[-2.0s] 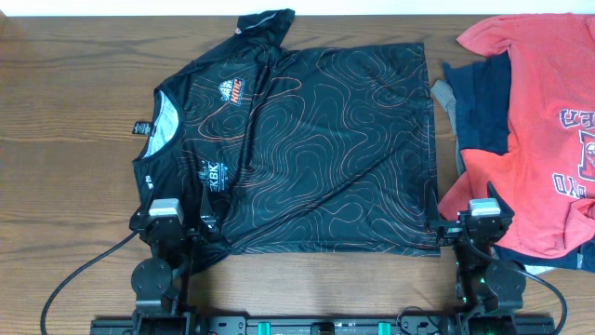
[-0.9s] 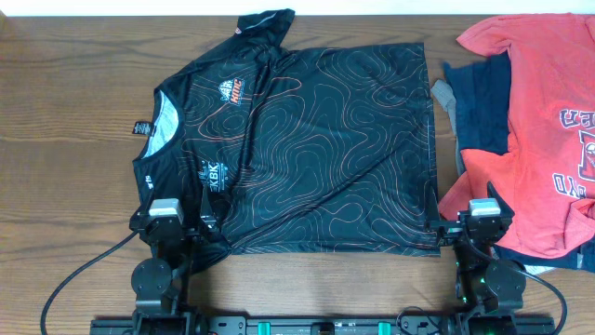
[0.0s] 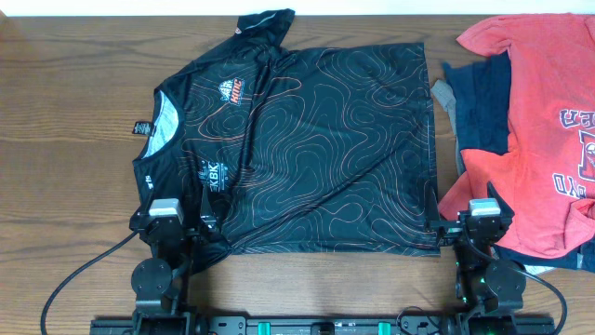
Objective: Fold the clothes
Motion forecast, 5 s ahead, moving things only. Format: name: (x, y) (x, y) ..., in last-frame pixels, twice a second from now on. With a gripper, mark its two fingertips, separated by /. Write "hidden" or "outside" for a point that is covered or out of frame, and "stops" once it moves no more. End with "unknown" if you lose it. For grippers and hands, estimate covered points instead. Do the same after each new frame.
robot's left gripper: (156, 190)/(207, 187) (156, 190)/(207, 187) (156, 190)/(207, 187) (164, 204)/(210, 196) (173, 218)/(220, 208) (183, 221)/(228, 209) (164, 259)/(197, 223) (161, 273)/(189, 235) (168, 270)/(186, 245) (177, 273)/(186, 263) (176, 259)/(186, 249)
robot's right gripper: (432, 188)/(486, 183) (432, 188)/(486, 183) (432, 187)/(484, 184) (429, 190)/(478, 189) (414, 186)/(460, 186) (416, 205)/(459, 218) (426, 213)/(466, 236) (428, 213)/(468, 238) (428, 214)/(468, 239) (433, 221)/(468, 242) (439, 236)/(472, 258)

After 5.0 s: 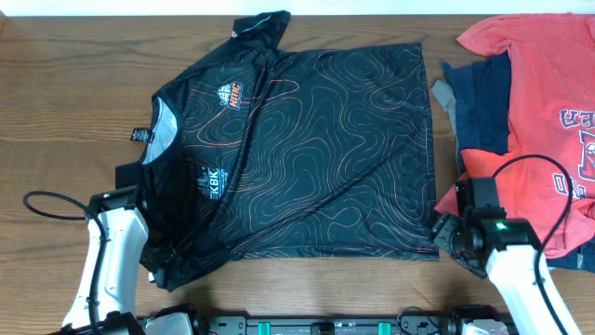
black patterned jersey: (289, 156) (289, 156) (290, 157) (292, 157) (294, 157) (296, 156) (296, 156) (296, 156) (295, 154) (293, 148) (292, 130)
robot's left gripper: (176, 259)/(186, 249) (177, 258)/(187, 249) (177, 258)/(187, 249) (185, 254)/(185, 253) (168, 221)/(169, 221) (171, 257)/(202, 229) (185, 270)/(213, 243) (202, 265)/(203, 264) (172, 241)/(173, 241) (146, 241)/(147, 240) (140, 157)/(140, 156)
robot's right gripper: (439, 236)/(472, 258) (427, 238)/(455, 261) (434, 241)/(434, 241) (441, 232)/(441, 232) (460, 209)/(460, 209) (459, 211)/(459, 211) (459, 212)/(459, 212) (459, 212)/(459, 212) (461, 222)/(461, 222) (461, 226)/(461, 226) (449, 170)/(449, 170)

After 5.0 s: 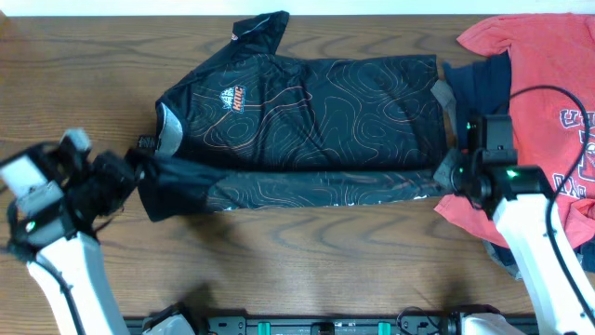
robot's left gripper: (140, 157)/(140, 156) (168, 127)/(169, 127) (170, 131)/(171, 131) (161, 138)/(181, 127) (167, 180)/(189, 164) (169, 191)/(191, 175) (168, 191)/(191, 175) (168, 191)/(191, 175) (168, 191)/(191, 175) (167, 198)/(190, 182) (157, 209)/(176, 193)
robot's right gripper: (449, 170)/(449, 170) (440, 125)/(440, 125) (431, 126)/(433, 127) (423, 117)/(438, 124) (426, 146)/(443, 152) (422, 143)/(439, 150) (419, 135)/(429, 140) (425, 116)/(425, 116) (418, 143)/(430, 150) (428, 167)/(437, 170) (432, 191)/(441, 194)

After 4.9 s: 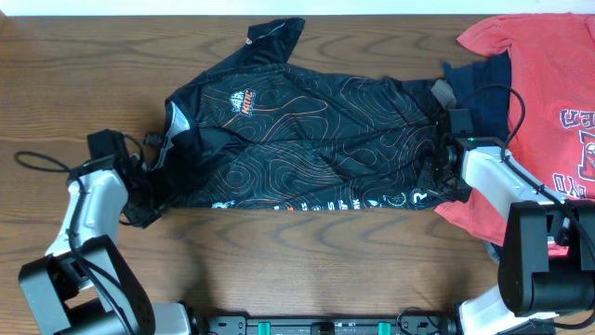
black patterned jersey: (298, 137) (298, 137) (298, 137) (294, 145) (293, 152) stops
robot's left gripper: (160, 212)/(179, 196) (150, 204)/(172, 185) (162, 204)/(165, 201) (157, 225)/(158, 224) (137, 240)/(139, 236) (130, 209)/(148, 189) (162, 127)/(200, 116) (185, 58)/(222, 60) (216, 67)/(249, 72) (229, 76)/(233, 76) (217, 59)/(217, 59)
robot's right gripper: (432, 191)/(441, 194) (432, 191)/(441, 195) (432, 191)/(441, 195) (432, 191)/(441, 195) (429, 198)/(441, 202) (418, 177)/(455, 192) (420, 159)/(462, 177) (418, 160)/(461, 177) (418, 160)/(461, 177) (418, 160)/(461, 177) (417, 149)/(457, 162)

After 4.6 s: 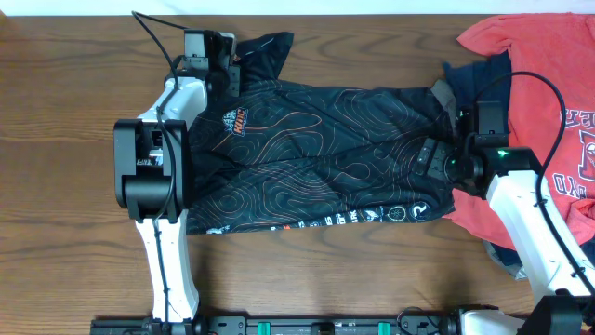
black patterned jersey: (294, 154) (294, 155) (294, 155) (295, 155) (297, 155) (297, 156) (297, 156) (297, 156) (297, 160) (297, 165) (297, 172)
robot's left gripper: (230, 77)/(232, 77) (214, 57)/(215, 57) (215, 83)/(216, 83) (203, 92)/(203, 92) (203, 93)/(204, 93) (196, 94)/(196, 93) (193, 94)/(194, 94) (193, 95)/(194, 95) (193, 96)/(194, 96) (195, 99)/(196, 99) (185, 127)/(186, 127)
robot's right gripper: (419, 159)/(460, 176) (416, 140)/(456, 152) (406, 99)/(445, 110) (399, 87)/(433, 97) (418, 81)/(452, 95) (427, 81)/(462, 96) (428, 82)/(457, 94) (427, 83)/(447, 90) (435, 87)/(437, 88) (437, 100)/(437, 100) (455, 126)/(455, 126)

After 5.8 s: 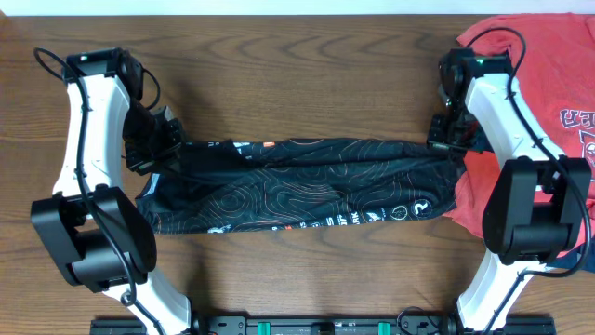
robot's left gripper: (184, 173)/(185, 173) (182, 207)/(183, 206) (170, 211)/(189, 204) (180, 190)/(198, 182) (186, 186)/(204, 179) (195, 184)/(213, 178) stops
robot's right gripper: (451, 159)/(451, 159) (453, 177)/(453, 177) (446, 177)/(463, 180) (437, 178)/(469, 182) (425, 173)/(460, 176) (424, 176)/(457, 178) (426, 177)/(457, 179) (419, 178)/(446, 180) (421, 180)/(440, 182) (434, 185)/(434, 185) (404, 162)/(404, 162)

